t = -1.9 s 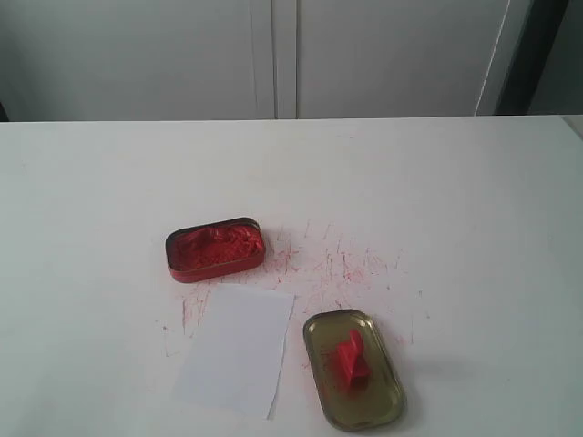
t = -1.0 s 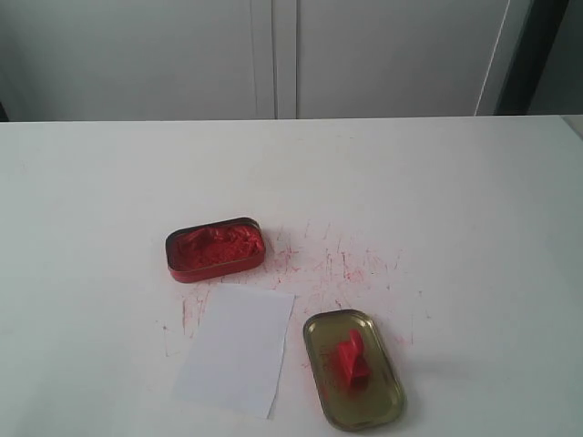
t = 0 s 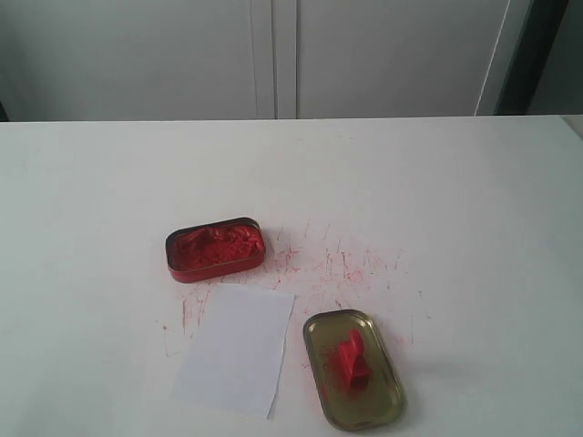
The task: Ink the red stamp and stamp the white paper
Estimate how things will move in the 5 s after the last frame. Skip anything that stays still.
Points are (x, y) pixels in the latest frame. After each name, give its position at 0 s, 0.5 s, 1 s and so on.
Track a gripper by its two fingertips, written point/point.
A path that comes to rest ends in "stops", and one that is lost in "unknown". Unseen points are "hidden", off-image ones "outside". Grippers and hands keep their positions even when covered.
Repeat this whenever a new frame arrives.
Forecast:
robot's right gripper: outside outside outside outside (578, 300)/(578, 300) (567, 316)/(567, 316) (449, 314)/(449, 314) (342, 329)/(342, 329) (345, 323)/(377, 312) (340, 352)/(375, 340) (341, 365)/(366, 357)

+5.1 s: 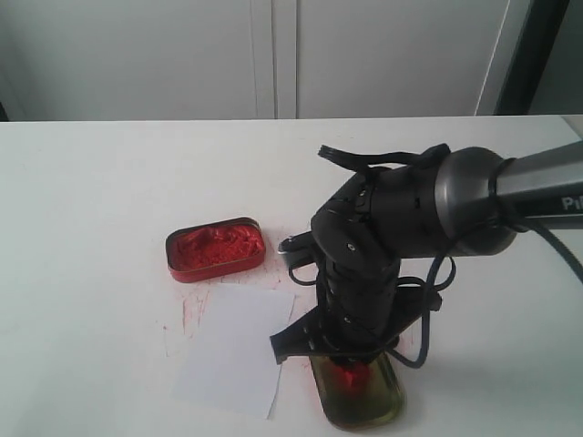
red stamp: (353, 362) (350, 351) (347, 321) (311, 271) (273, 242) (242, 231) (224, 235) (221, 239) (219, 244) stops
robot's right gripper: (344, 365)/(363, 358) (341, 348)/(360, 342) (335, 319)/(355, 314) (302, 268)/(321, 263) (262, 244)/(279, 238) (233, 234)/(249, 228) (216, 238)/(231, 233) (219, 240)/(233, 235) (224, 258)/(237, 252) (220, 264)/(234, 257) (218, 262)/(231, 256)

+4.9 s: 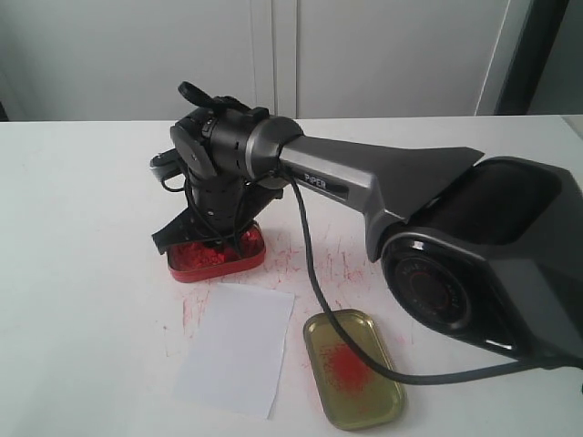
red stamp: (216, 248) (216, 248) (216, 248) (210, 254) (215, 238) (212, 239) (208, 248) (195, 213) (202, 226) (202, 261) (228, 287)
red ink tin: (216, 249) (216, 249) (216, 249) (208, 262) (211, 245) (203, 246) (200, 255) stops
robot's right gripper: (218, 262)/(231, 256) (219, 266)/(232, 259) (217, 258)/(230, 252) (211, 254)/(220, 250) (210, 235)/(220, 232) (207, 239)/(217, 238) (200, 246)/(210, 245) (190, 212)/(200, 212) (213, 218)/(223, 215) (198, 259)/(209, 254) (223, 283)/(234, 278)

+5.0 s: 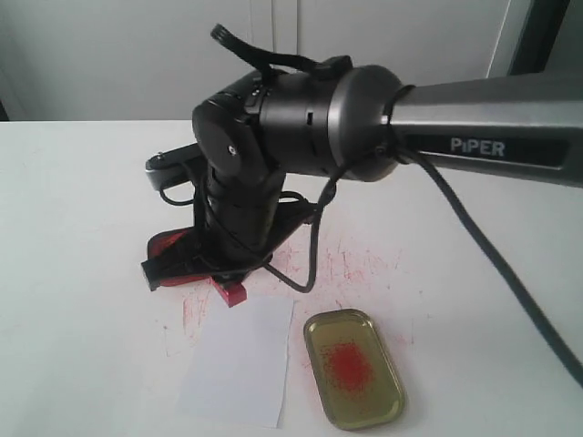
red stamp: (228, 287) (248, 313) (243, 328) (242, 329) (239, 334) (236, 344) (233, 341) (230, 339) (233, 310) (235, 285) (236, 282)
robot's right gripper: (223, 283)/(234, 278) (242, 309)/(252, 304) (241, 318)/(252, 313) (232, 331)/(242, 325) (233, 325)/(244, 320) (233, 357)/(243, 352) (228, 350)/(238, 345) (223, 335)/(234, 330) (222, 303)/(233, 300) (232, 282)/(243, 280) (231, 280)/(242, 279)

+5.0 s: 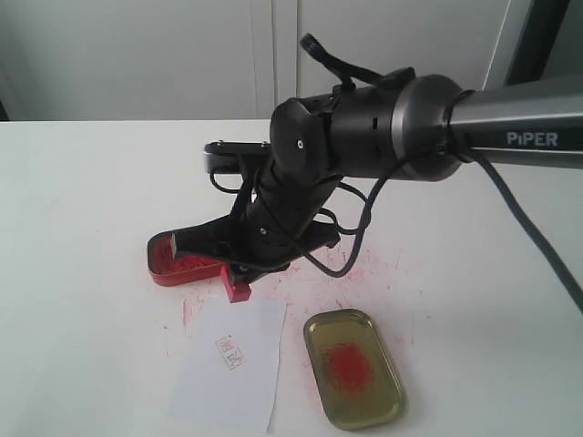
red stamp: (236, 282) (231, 276) (253, 261) (275, 246) (286, 233) (284, 245) (292, 252) (298, 254) (303, 255) stops
robot's right gripper: (231, 280)/(242, 279) (227, 273)/(238, 273) (221, 245)/(231, 246) (260, 248)/(269, 252) (276, 227)/(283, 233) (274, 237)/(280, 243) (281, 243)/(287, 250) (282, 235)/(301, 257) (296, 216)/(320, 237) (297, 225)/(297, 225) (314, 228)/(314, 228)

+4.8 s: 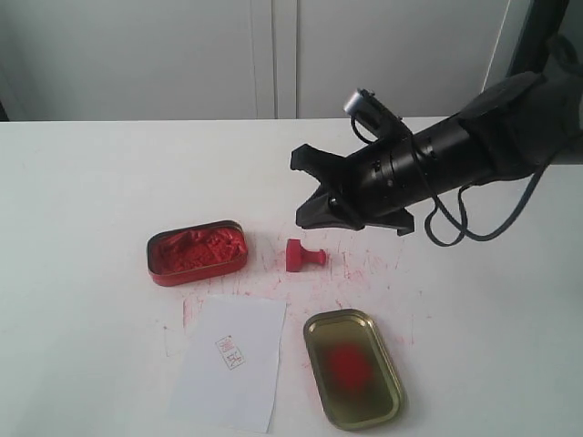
robot's right gripper: (295, 220)/(295, 220) (349, 235)/(349, 235) (407, 239)/(407, 239) (486, 273)/(486, 273) (537, 280)/(538, 280) outside outside outside outside outside outside

